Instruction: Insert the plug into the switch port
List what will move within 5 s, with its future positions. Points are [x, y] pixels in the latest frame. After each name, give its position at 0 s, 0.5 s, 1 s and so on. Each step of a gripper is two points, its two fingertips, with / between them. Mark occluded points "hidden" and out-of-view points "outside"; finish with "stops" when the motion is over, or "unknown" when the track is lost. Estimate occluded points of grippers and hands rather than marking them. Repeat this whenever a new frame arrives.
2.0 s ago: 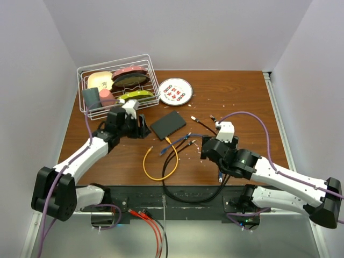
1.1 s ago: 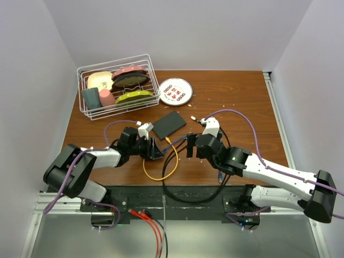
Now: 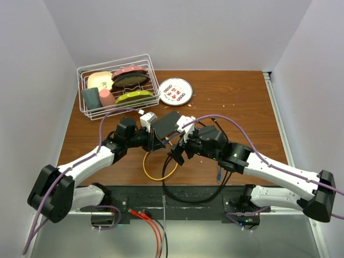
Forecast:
blue ethernet cable: [201, 139] [201, 140] [210, 152] [210, 153] [210, 154] [209, 155] [208, 160] [208, 160] [211, 162] [215, 170] [215, 171]
robot's left gripper: [164, 145]/[165, 145] [159, 139]/[160, 140] [162, 149]/[162, 150] [162, 149]/[162, 150] [161, 149]/[162, 150] [157, 144]/[160, 149] [137, 120]/[152, 126] [144, 120]/[159, 125] stops
robot's right gripper: [168, 153]/[179, 137] [164, 147]/[170, 128] [163, 149]/[165, 133] [165, 148]/[166, 140] [165, 148]/[165, 145] [162, 147]/[162, 145] [168, 142]/[169, 140] [170, 141]/[171, 139] [170, 144]/[170, 142] [174, 172]/[173, 169] [179, 177]/[177, 175]

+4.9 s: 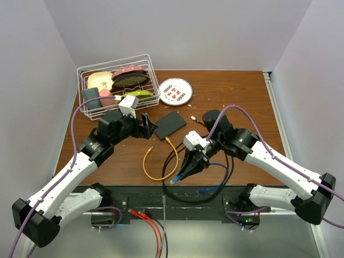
blue ethernet cable: [216, 173] [209, 162] [205, 156] [206, 158] [207, 160] [211, 158] [213, 156] [213, 156] [213, 156] [207, 160] [204, 156]
robot's left gripper: [142, 121]/[157, 125] [140, 118]/[154, 124] [154, 126]/[160, 136] [162, 136]/[165, 145] [170, 143]/[170, 144] [170, 139]/[170, 139] [170, 134]/[170, 134] [162, 136]/[164, 136] [156, 134]/[167, 138] [155, 133]/[166, 138] [152, 127]/[162, 132]
robot's right gripper: [179, 178]/[178, 176] [165, 151]/[165, 150] [161, 143]/[161, 143] [169, 139]/[169, 138] [170, 139]/[170, 138] [172, 139]/[174, 130] [180, 132]/[189, 120] [188, 135]/[200, 130] [184, 131]/[196, 126] [186, 129]/[189, 127] [187, 112]/[188, 111]

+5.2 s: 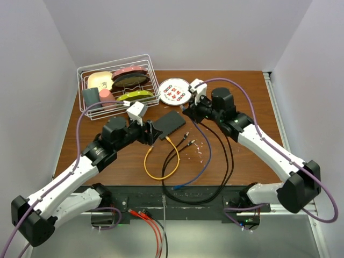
blue ethernet cable: [203, 154] [203, 164] [203, 167] [204, 168] [204, 168] [205, 166] [205, 154] [206, 147] stops
robot's left gripper: [152, 125]/[162, 130] [163, 127]/[168, 137] [171, 137]/[171, 148] [174, 139]/[173, 149] [180, 141]/[179, 149] [182, 144]/[182, 144] [175, 124]/[175, 125] [169, 115]/[169, 116] [171, 116]/[171, 116] stops
robot's right gripper: [184, 111]/[184, 111] [176, 139]/[176, 139] [179, 146]/[178, 146] [180, 148]/[180, 148] [180, 149]/[180, 148] [182, 150]/[179, 145] [186, 124]/[196, 105] [180, 117]/[194, 102] [174, 123]/[182, 111] [172, 122]/[176, 116] [171, 123]/[175, 117]

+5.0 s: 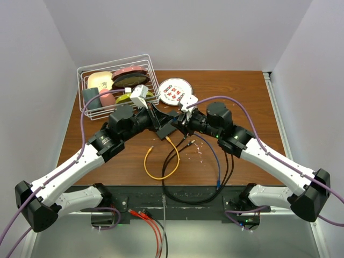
blue ethernet cable: [207, 146] [207, 146] [207, 147] [207, 147] [208, 151] [214, 152] stops
robot's left gripper: [172, 116]/[172, 116] [172, 116]/[172, 116] [173, 115]/[173, 115] [167, 112]/[173, 112] [157, 104]/[168, 104] [164, 113]/[174, 115] [164, 111]/[174, 114] [165, 110]/[175, 112] [165, 112]/[174, 114] [164, 115]/[173, 118] [163, 116]/[172, 119]
robot's right gripper: [171, 123]/[175, 117] [172, 122]/[175, 118] [173, 122]/[175, 119] [175, 120]/[176, 118] [173, 132]/[174, 130] [179, 137]/[181, 136] [178, 136]/[180, 135] [176, 136]/[177, 136] [175, 140]/[177, 139] stops

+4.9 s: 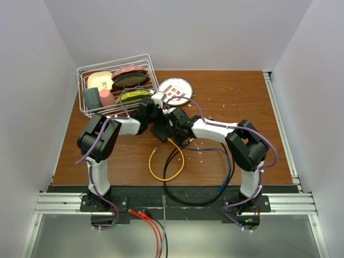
yellow ethernet cable: [167, 163] [167, 163] [167, 163] [166, 162] [166, 162] [163, 161] [161, 160] [161, 161] [161, 161] [161, 163] [162, 165]
robot's left gripper: [163, 116]/[172, 119] [160, 117]/[169, 119] [160, 118]/[168, 120] [160, 118]/[168, 120] [160, 118]/[167, 120] [162, 118]/[169, 120] [160, 116]/[166, 118] [164, 118]/[170, 120] [166, 118]/[172, 121] [167, 119]/[173, 122] [168, 124]/[173, 127]
robot's right gripper: [178, 141]/[179, 140] [177, 141]/[179, 140] [176, 141]/[177, 140] [174, 140]/[176, 139] [174, 139]/[175, 138] [173, 139]/[174, 138] [170, 137]/[171, 136] [171, 138]/[173, 137] [174, 138]/[175, 137] [174, 138]/[175, 137] [174, 142]/[176, 141]

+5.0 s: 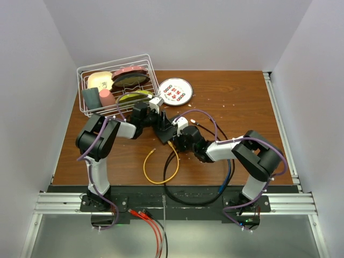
blue ethernet cable: [214, 156] [214, 156] [212, 154] [212, 153] [212, 154] [210, 155] stops
black network switch: [169, 128] [167, 129] [165, 127] [164, 126] [163, 129] [160, 133] [159, 139] stops
yellow ethernet cable: [162, 166] [165, 166] [166, 165] [167, 164] [166, 166] [163, 170] [165, 176] stops
robot's left gripper: [168, 124]/[173, 127] [164, 125]/[170, 128] [161, 123]/[168, 125] [161, 122]/[168, 124] [158, 125]/[168, 127] [155, 127]/[167, 130] [150, 126]/[164, 128] [151, 106]/[166, 108] [151, 120]/[165, 123] stops
robot's right gripper: [174, 142]/[176, 141] [173, 141]/[175, 140] [172, 138]/[173, 137] [172, 138]/[173, 137] [173, 140]/[174, 139] [167, 145]/[169, 143] [167, 149]/[180, 143] [175, 139]/[192, 134] [181, 141]/[196, 139] [177, 140]/[187, 139] [180, 134]/[181, 134]

